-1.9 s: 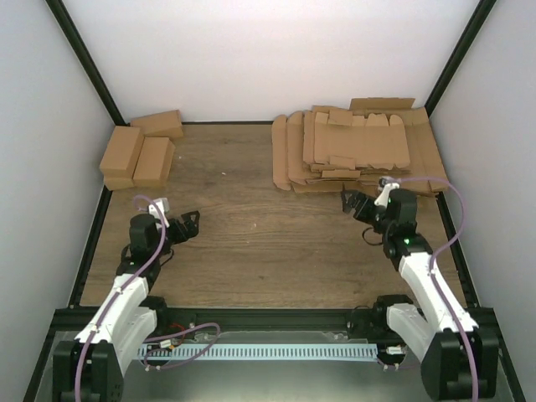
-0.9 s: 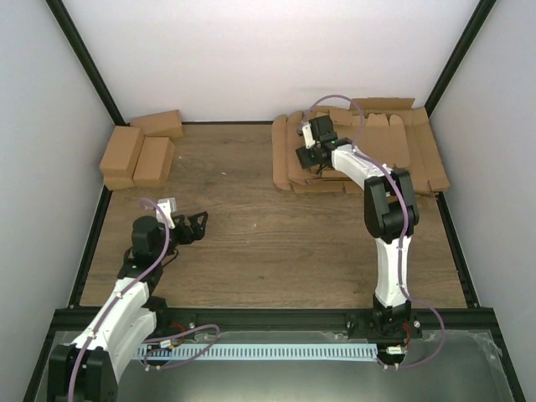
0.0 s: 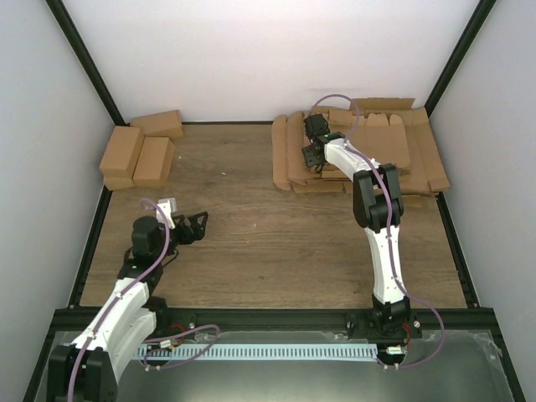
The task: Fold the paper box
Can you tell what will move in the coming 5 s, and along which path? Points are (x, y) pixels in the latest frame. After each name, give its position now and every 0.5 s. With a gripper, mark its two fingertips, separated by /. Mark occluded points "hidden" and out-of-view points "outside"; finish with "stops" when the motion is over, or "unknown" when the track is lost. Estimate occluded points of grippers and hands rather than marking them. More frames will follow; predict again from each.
brown cardboard box blank: (360, 142) (354, 144) (330, 155) (307, 165) (280, 190) (274, 199) (274, 199) (272, 199) (266, 204) (261, 213) (262, 217)
flat brown cardboard sheet: (351, 141) (350, 140) (345, 140) (341, 140) (337, 140) stops
robot's left gripper: (184, 215)/(207, 213) (184, 216)/(207, 213) (184, 216)/(207, 213) (185, 215)/(208, 210) (203, 222)/(219, 211) (229, 235)/(244, 223) (236, 230)/(245, 221) (238, 221)/(240, 219) (225, 212)/(226, 212) (221, 215)/(221, 215) (223, 207)/(223, 207)
robot's right gripper: (312, 158)/(329, 152) (334, 151)/(343, 148) (342, 145)/(342, 145) (308, 153)/(309, 153) (254, 215)/(274, 204) (299, 168)/(323, 167) (302, 162)/(320, 160) (308, 175)/(313, 174) (303, 198)/(308, 198) (296, 215)/(309, 213) (292, 215)/(304, 214)

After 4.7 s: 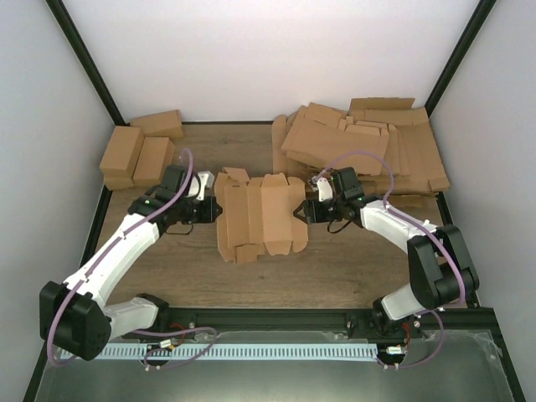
brown cardboard box blank: (260, 216) (263, 218) (262, 224) (260, 232) (259, 240) (259, 242) (260, 244) (249, 241) stops
robot's left gripper: (220, 210)/(221, 210) (224, 209)/(224, 209) (228, 213)/(229, 213) (232, 209)/(234, 209) (235, 199)/(237, 201) (243, 201)/(245, 203) (250, 206)/(251, 208) (239, 200)/(251, 209) (215, 232)/(232, 232) (234, 236)/(234, 236) (228, 246)/(228, 246)
robot's right gripper: (294, 214)/(306, 213) (295, 213)/(315, 212) (295, 218)/(314, 217) (295, 226)/(312, 226) (286, 242)/(307, 242) (284, 222)/(303, 217) (276, 214)/(293, 202) (270, 212)/(287, 200) (269, 225)/(286, 215) (269, 239)/(269, 239) (272, 245)/(272, 245)

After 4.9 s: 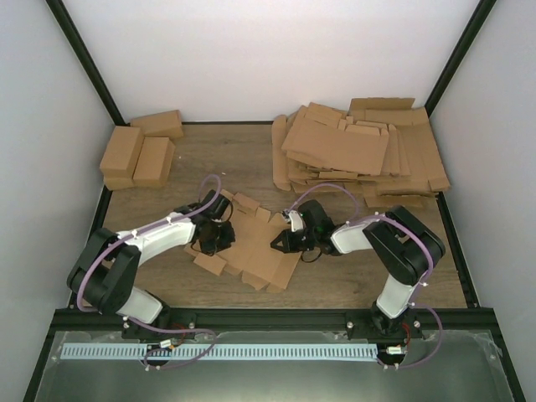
brown cardboard box blank: (248, 241) (248, 241) (248, 241) (247, 242) (248, 240) (248, 240) (248, 242) (253, 244) (253, 244) (256, 238) (263, 231)
robot's left gripper: (229, 245)/(229, 245) (220, 258)/(220, 258) (206, 276)/(207, 275) (207, 281)/(207, 281) (196, 238)/(202, 234) (193, 226)/(213, 218) (200, 226)/(216, 219) (213, 222)/(220, 219) (215, 221)/(226, 220) (216, 222)/(218, 222) (224, 212)/(224, 212)
robot's right gripper: (272, 245)/(272, 245) (272, 244)/(272, 244) (272, 243)/(272, 243) (272, 243)/(273, 243) (273, 243)/(274, 243) (273, 243)/(274, 243) (271, 246)/(272, 246) (270, 248)/(271, 248) (269, 247)/(271, 247) (270, 247)/(271, 247) (268, 232)/(273, 230)

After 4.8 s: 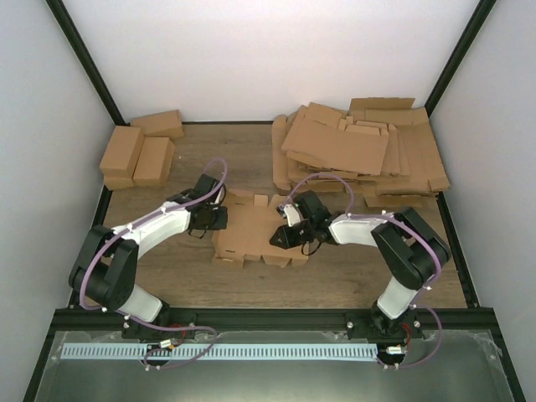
brown cardboard box blank: (260, 229) (268, 234) (273, 242) (271, 245) (271, 250) (271, 257) (276, 258) (280, 258) stops
robot's left gripper: (219, 221)/(220, 221) (235, 207)/(235, 208) (251, 213)/(251, 213) (250, 215)/(250, 215) (250, 215)/(251, 215) (250, 214)/(250, 215) (254, 225)/(254, 225) (256, 231)/(257, 231) (257, 233)/(258, 234) stops
robot's right gripper: (270, 242)/(273, 242) (268, 215)/(282, 205) (272, 208)/(292, 197) (287, 202)/(295, 199) (288, 204)/(290, 204) (291, 205)/(291, 205) (296, 220)/(297, 220) (296, 227)/(297, 227) (289, 233)/(292, 232) (292, 231)/(299, 229) (305, 217)/(316, 216)

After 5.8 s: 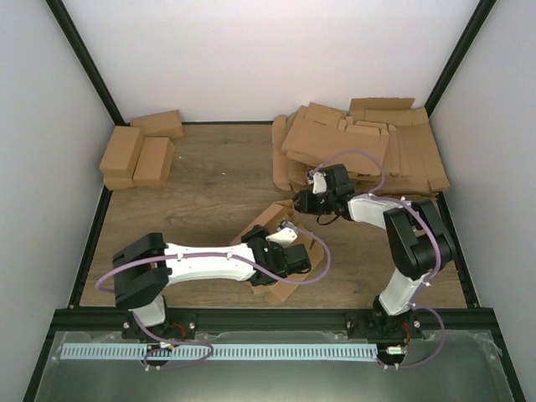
brown cardboard box blank: (278, 252) (282, 262) (282, 264) (273, 249) (267, 242) (267, 242) (268, 242) stops
robot's left gripper: (257, 226)/(257, 227) (261, 234)/(261, 234) (262, 236)/(262, 236) (249, 220)/(250, 221) (247, 220)/(247, 221) (253, 225)/(253, 226) (252, 225)/(252, 225) stops
robot's right gripper: (290, 203)/(297, 204) (286, 209)/(293, 210) (290, 224)/(298, 225) (302, 218)/(315, 220) (295, 261)/(308, 265) (289, 259)/(296, 262) (294, 236)/(305, 237) (295, 206)/(307, 204) (286, 213)/(295, 209) (279, 202)/(281, 201) (285, 204)/(285, 204)

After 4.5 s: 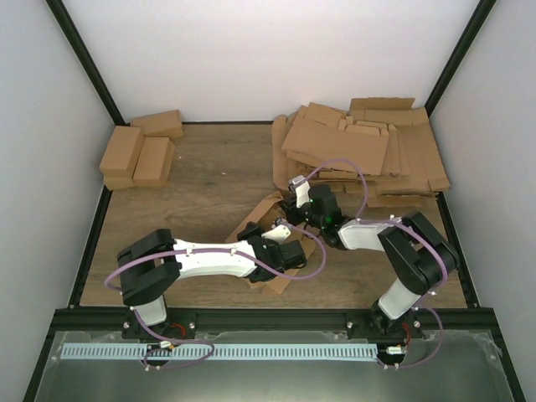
robot's right gripper: (279, 202)/(282, 201) (285, 204)/(285, 204) (280, 203)/(282, 203) (278, 205)/(279, 205) (273, 212)/(279, 212) (272, 220)/(278, 220) (266, 229)/(272, 229) (290, 225)/(300, 225) (281, 221)/(290, 218) (285, 209)/(290, 207) (288, 209)/(288, 209)

